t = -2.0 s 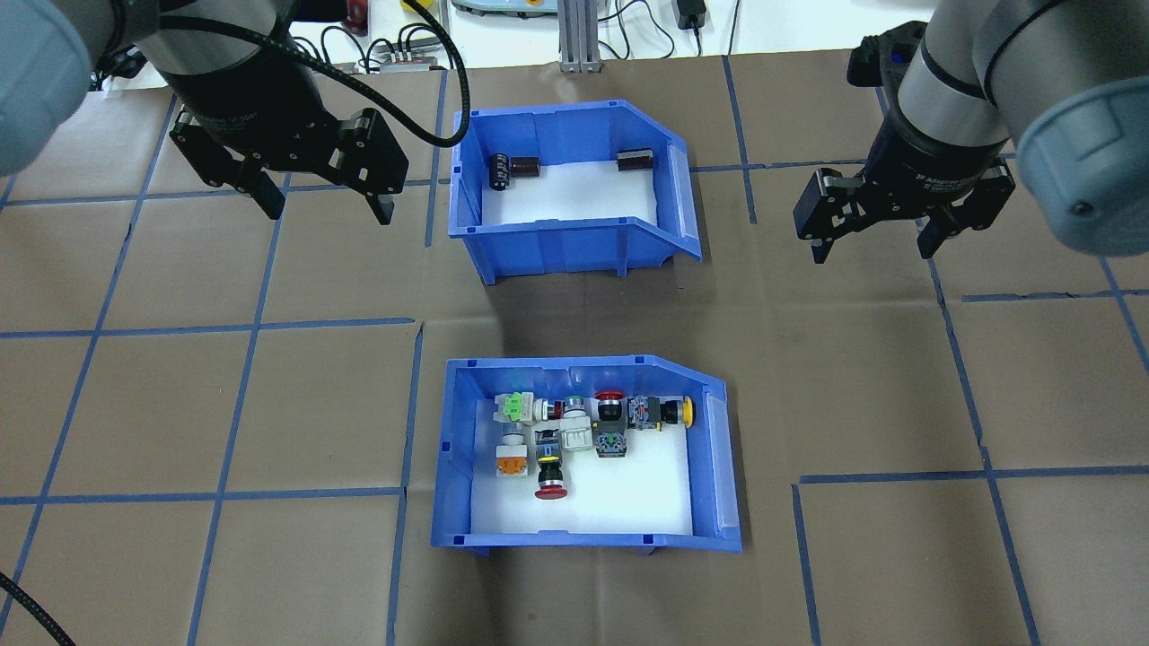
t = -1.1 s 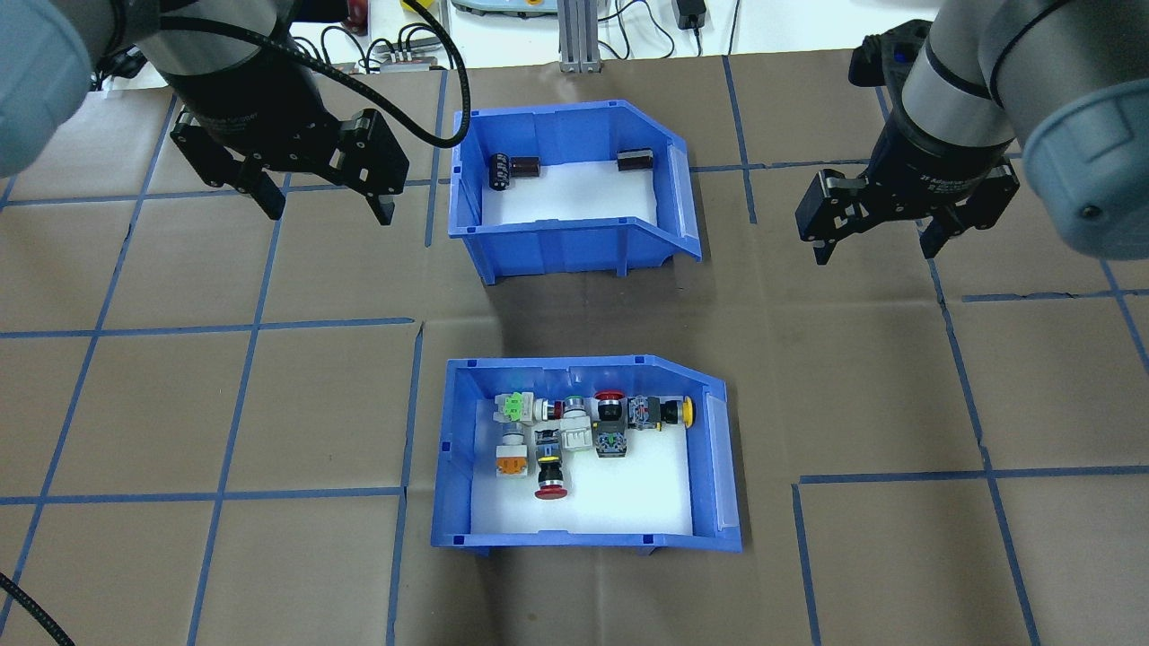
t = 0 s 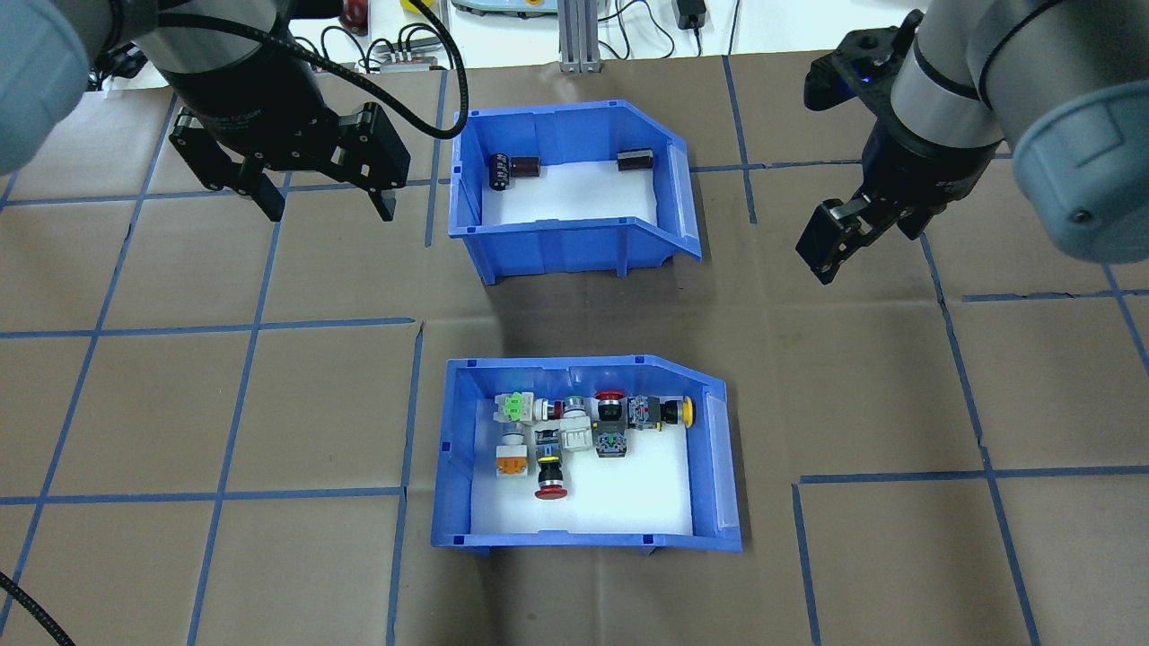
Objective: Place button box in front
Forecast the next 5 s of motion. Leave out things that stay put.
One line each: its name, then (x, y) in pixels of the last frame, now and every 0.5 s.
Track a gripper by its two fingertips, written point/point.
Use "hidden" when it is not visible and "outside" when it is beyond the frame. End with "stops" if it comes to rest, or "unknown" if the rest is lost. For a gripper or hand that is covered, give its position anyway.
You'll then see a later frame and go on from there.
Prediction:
blue bin with black capacitors: (573, 190) (573, 190) (573, 190) (573, 190) (573, 190) (573, 190) (573, 190) (579, 182) (676, 140) (785, 139) (862, 155)
robot's left gripper: (280, 215)/(381, 213) (256, 289)/(363, 265) (252, 392)/(357, 345) (304, 517)/(372, 427) (404, 592)/(434, 493) (487, 592)/(506, 499) (522, 599)/(537, 509) (535, 597)/(550, 510) (559, 577)/(566, 527) (560, 556)/(560, 555) (560, 534)/(560, 533)
robot's right gripper: (818, 281)/(884, 230) (807, 256)/(839, 192) (707, 199)/(718, 136) (585, 202)/(588, 143) (560, 251)/(560, 197) (546, 263)/(546, 240) (545, 248)/(544, 242) (564, 225)/(564, 222) (649, 184)/(648, 181) (760, 182)/(759, 179) (863, 207)/(862, 204)

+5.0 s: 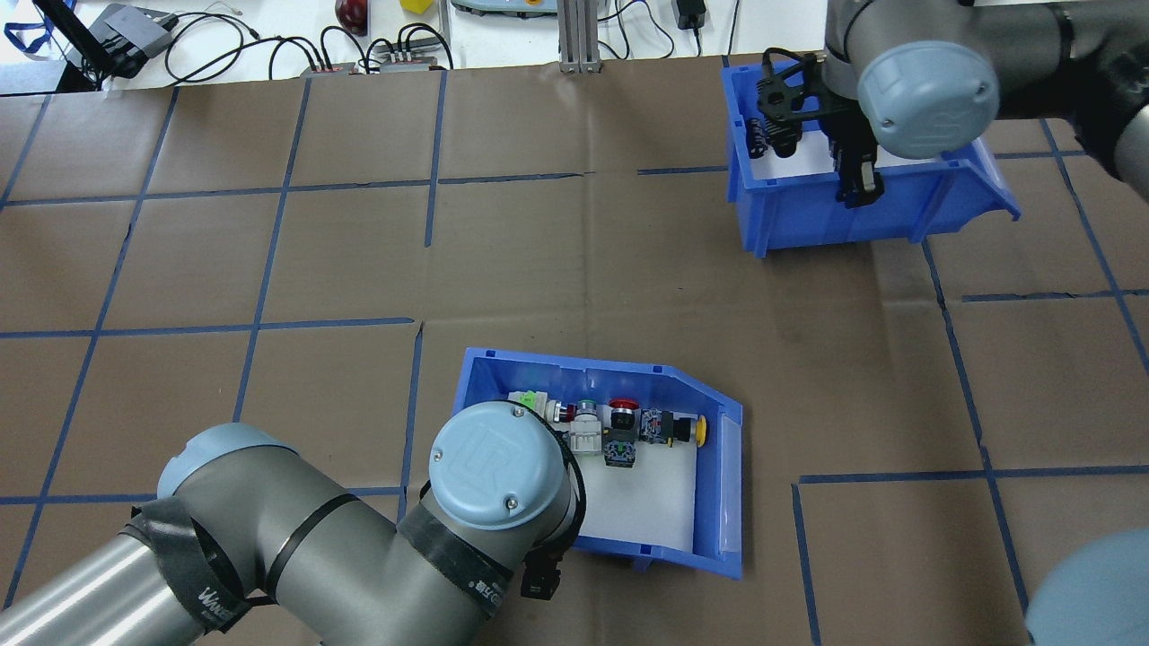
blue bin with push buttons: (594, 461) (608, 360) (625, 263) (607, 199) (597, 209) (591, 214) (591, 214) (588, 214) (577, 213) (570, 212) (562, 213)
blue bin with black capacitors: (867, 156) (925, 199) (938, 217) (941, 221) (941, 222) (935, 234) (909, 275) (860, 323) (855, 333) (828, 350) (792, 374)
robot's left gripper: (561, 530)/(561, 530) (575, 438)/(575, 437) (607, 330)/(607, 329) (585, 263)/(585, 258) (570, 282)/(571, 229) (558, 276)/(559, 221) (542, 264)/(548, 201) (443, 250)/(488, 191) (329, 253)/(409, 209) (264, 251)/(367, 233) (272, 256)/(373, 251)
robot's right gripper: (868, 210)/(867, 207) (931, 267)/(930, 262) (937, 282)/(935, 276) (939, 282)/(937, 277) (938, 284)/(936, 278) (933, 296)/(931, 290) (887, 356)/(886, 349) (832, 398)/(831, 391) (840, 403)/(839, 396) (799, 424)/(797, 417) (778, 448)/(775, 442)

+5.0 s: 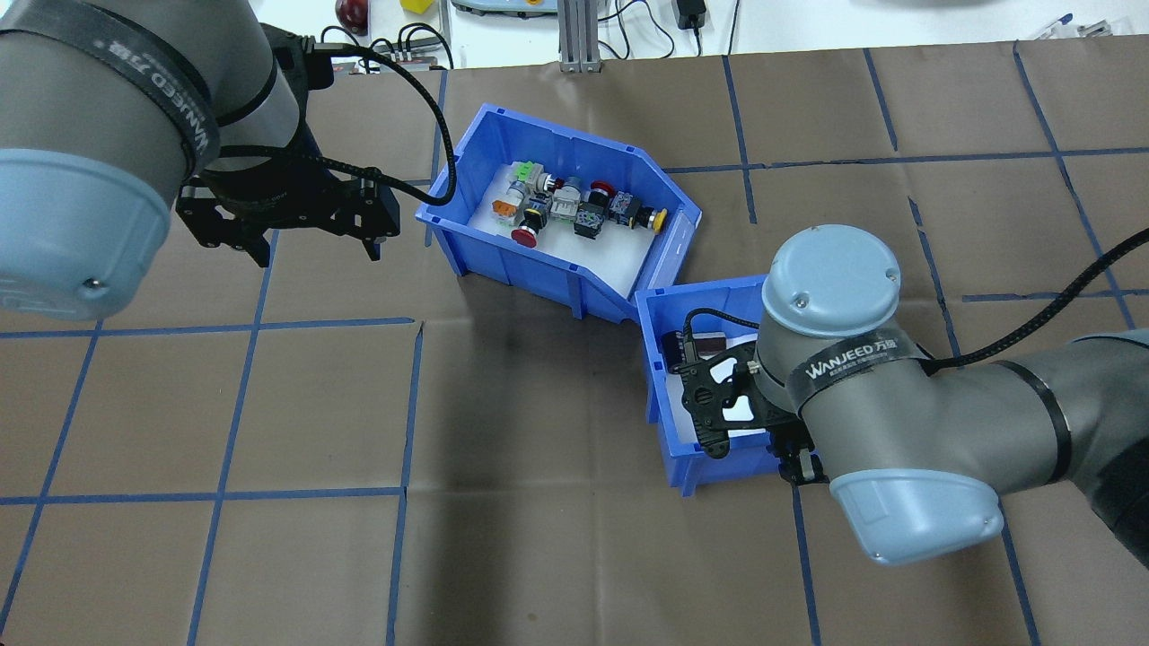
blue bin with black capacitors: (790, 375) (766, 398) (739, 406) (695, 413) (664, 419) stops
robot's left gripper: (272, 257)/(373, 251) (273, 257)/(372, 258) (270, 251)/(369, 255) (267, 249)/(367, 253) (267, 249)/(367, 254) (267, 249)/(367, 253) (266, 249)/(366, 254) (273, 250)/(373, 252) (285, 287)/(385, 288) (283, 294)/(387, 293) (279, 298)/(382, 298)
robot's right gripper: (776, 451)/(774, 444) (753, 475)/(752, 468) (715, 487)/(713, 480) (661, 496)/(660, 488) (635, 537)/(629, 454) (636, 532)/(630, 449) (670, 476)/(671, 392) (771, 381)/(797, 301) (834, 303)/(899, 244) (821, 271)/(917, 255) (812, 278)/(911, 279)

